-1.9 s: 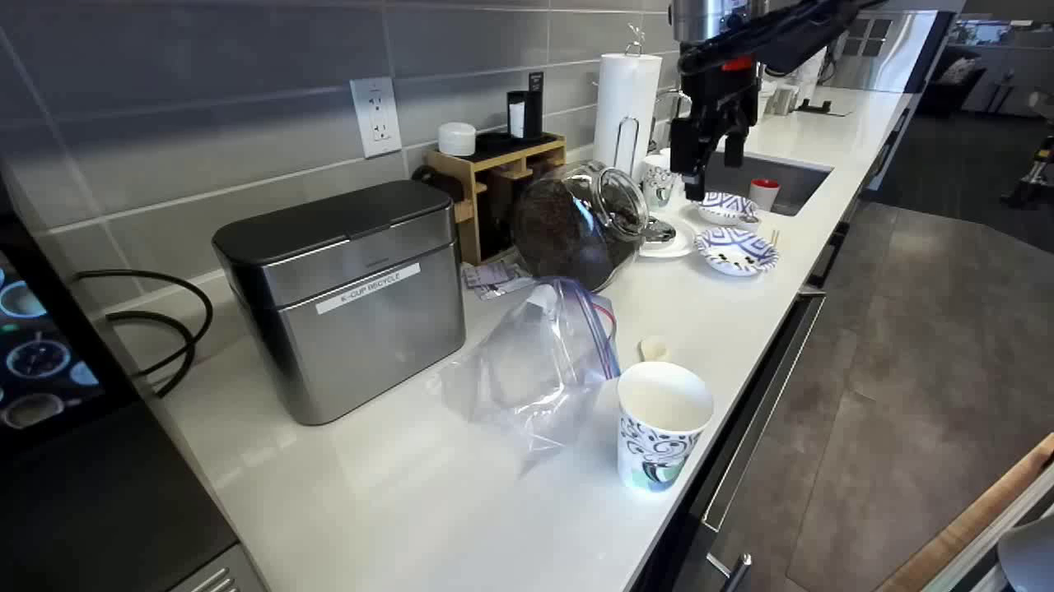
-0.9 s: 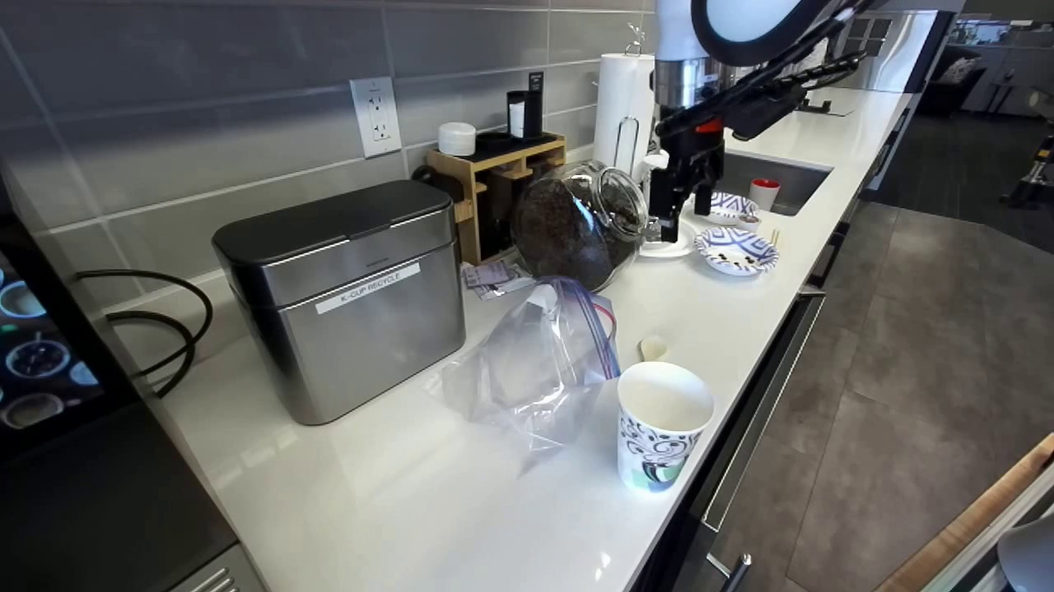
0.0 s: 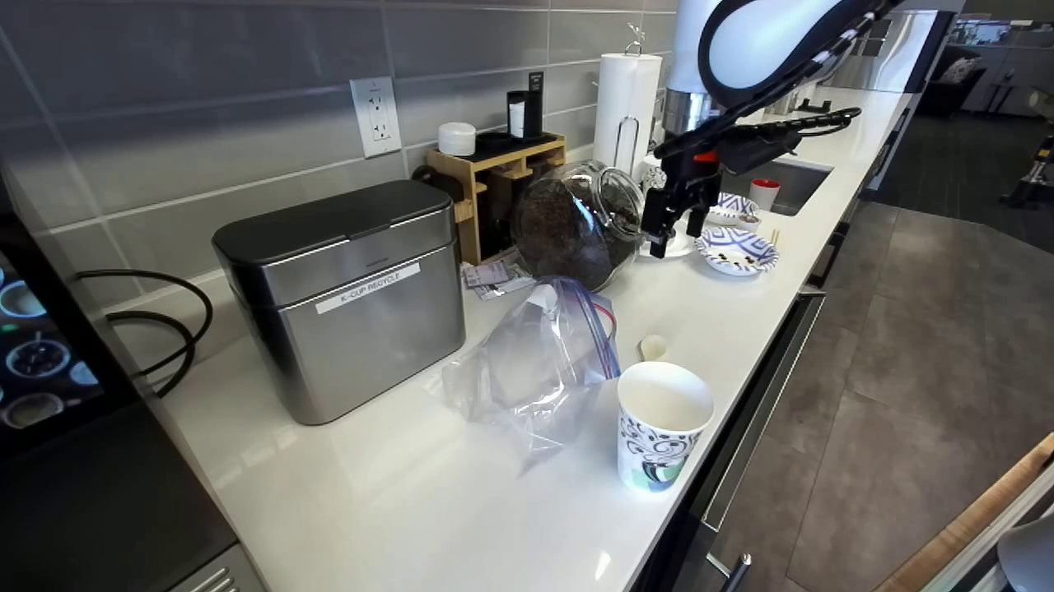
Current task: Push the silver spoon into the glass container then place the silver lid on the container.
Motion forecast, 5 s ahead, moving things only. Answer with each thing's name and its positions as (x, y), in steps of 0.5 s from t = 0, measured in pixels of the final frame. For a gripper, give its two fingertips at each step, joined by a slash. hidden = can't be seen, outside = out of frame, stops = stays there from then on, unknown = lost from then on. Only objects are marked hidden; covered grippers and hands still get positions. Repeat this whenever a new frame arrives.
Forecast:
silver spoon: (621, 224) (621, 224) (621, 224) (621, 224) (621, 224) (621, 224) (621, 222) (617, 221) (609, 218) (599, 217) (590, 218)
gripper: (691, 235)/(658, 255) (686, 235)/(657, 255) (686, 230)/(657, 250) (677, 232)/(658, 245) (677, 224)/(651, 242) (662, 235)/(652, 242) (657, 234)/(648, 241) (655, 231)/(647, 238) (644, 211)/(635, 218) (627, 208)/(619, 215) (619, 211)/(610, 218)

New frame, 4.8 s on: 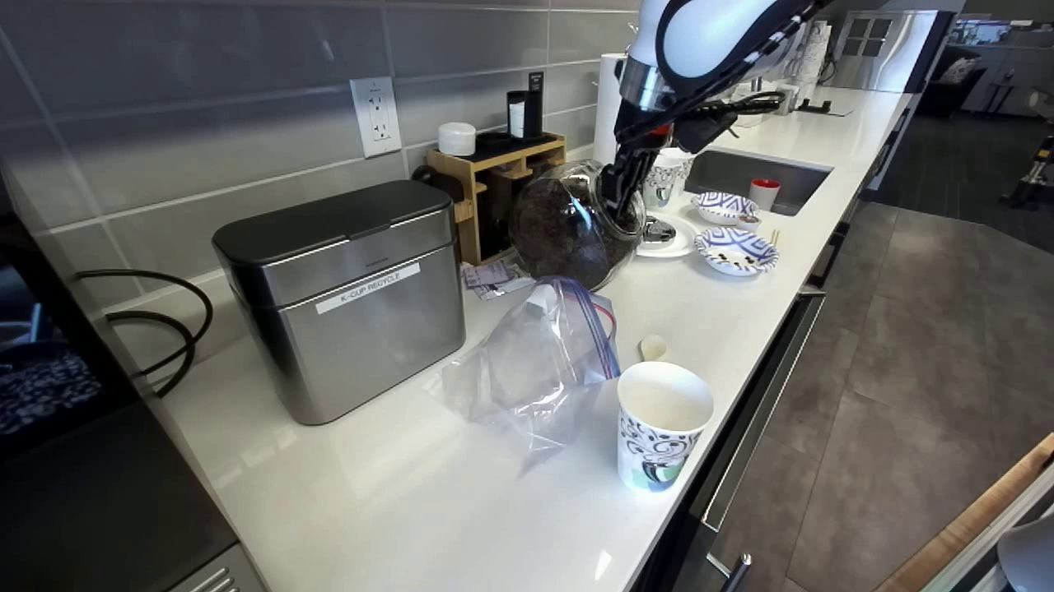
gripper: (620, 210)/(611, 217) (619, 211)/(611, 218) (627, 203)/(606, 219) (634, 210)/(615, 225) (632, 212)/(626, 217) (691, 196)/(666, 210) (745, 181)/(703, 191) (731, 180)/(686, 184) (712, 185)/(669, 189) (698, 191)/(657, 195) (688, 194)/(647, 195)

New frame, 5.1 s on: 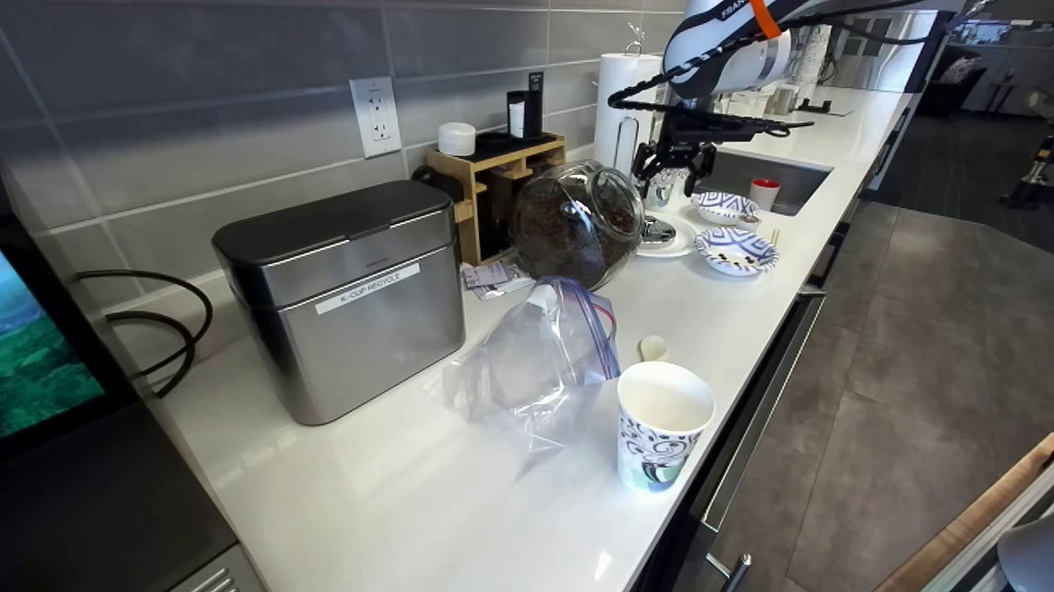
round silver lid: (651, 230) (651, 230) (651, 230) (651, 230) (650, 230) (650, 228) (649, 227) (651, 215) (653, 196) (656, 180) (655, 173)
gripper: (686, 194)/(645, 196) (671, 203)/(632, 206) (659, 210)/(622, 213) (657, 215)/(622, 220) (662, 216)/(627, 221) (658, 220)/(633, 224) (655, 221)/(637, 224) (653, 199)/(636, 202) (657, 178)/(641, 182) (668, 167)/(651, 172) (677, 163)/(661, 168)

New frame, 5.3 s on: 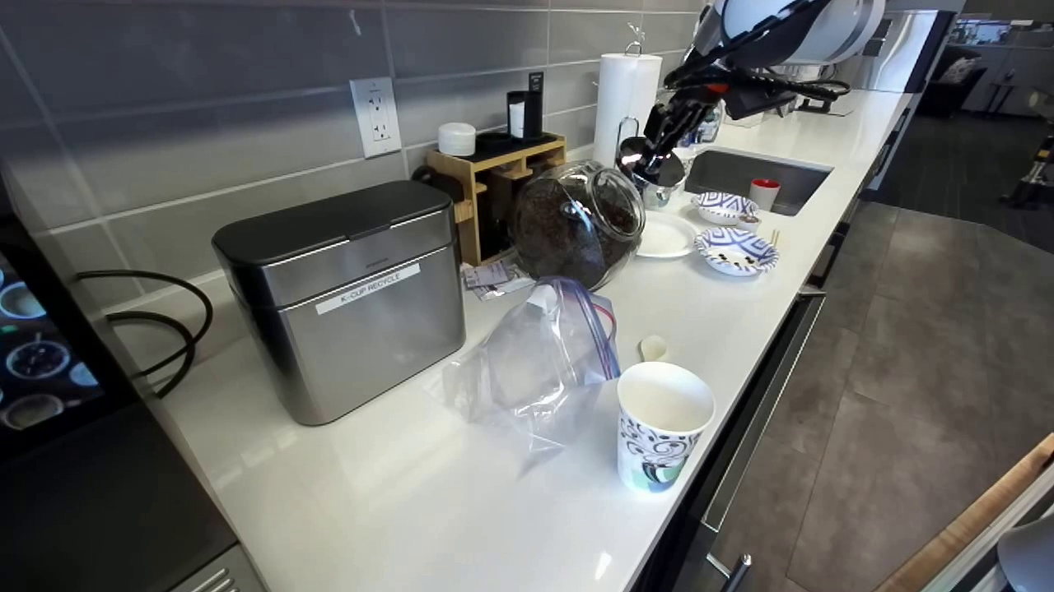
round silver lid: (649, 163) (660, 138) (653, 146) (644, 156) (636, 166) (629, 183) (621, 192) (619, 197) (622, 196) (624, 194) (616, 199)
gripper: (662, 151)/(646, 157) (673, 125)/(658, 131) (667, 131)/(652, 137) (657, 137)/(641, 143) (651, 152)/(634, 159) (642, 168)/(625, 174) (632, 177)/(616, 184) (632, 183)/(616, 190) (635, 187)/(619, 194) (639, 185)/(623, 193) (650, 187)/(622, 199)

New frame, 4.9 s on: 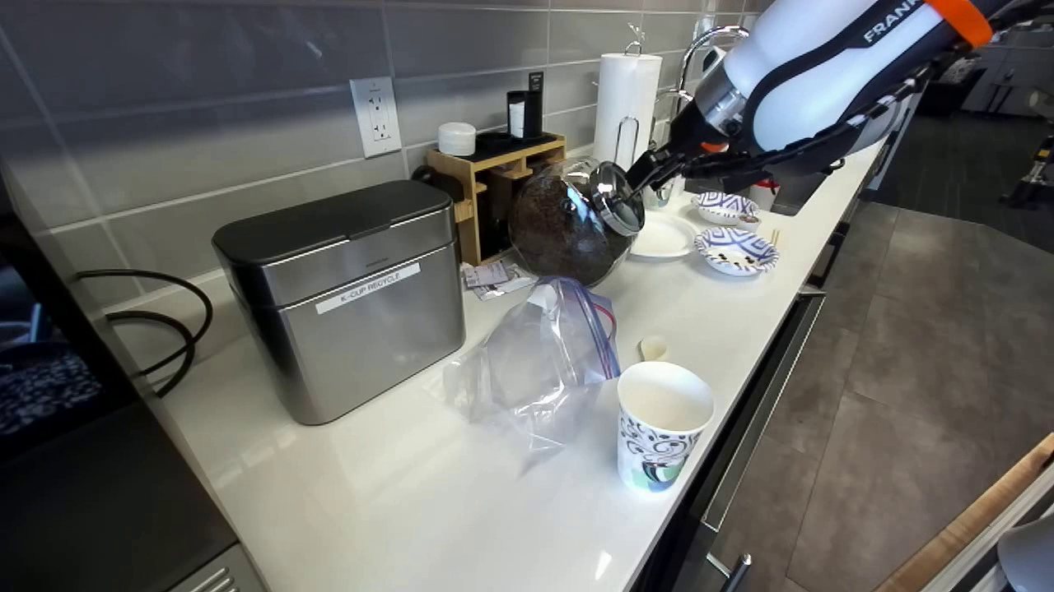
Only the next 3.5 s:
gripper: (648, 187)/(622, 197) (653, 188)/(619, 202) (640, 187)/(605, 198) (681, 168)/(648, 180) (691, 154)/(660, 165) (721, 144)/(691, 156) (746, 128)/(716, 141) (748, 120)/(719, 132)

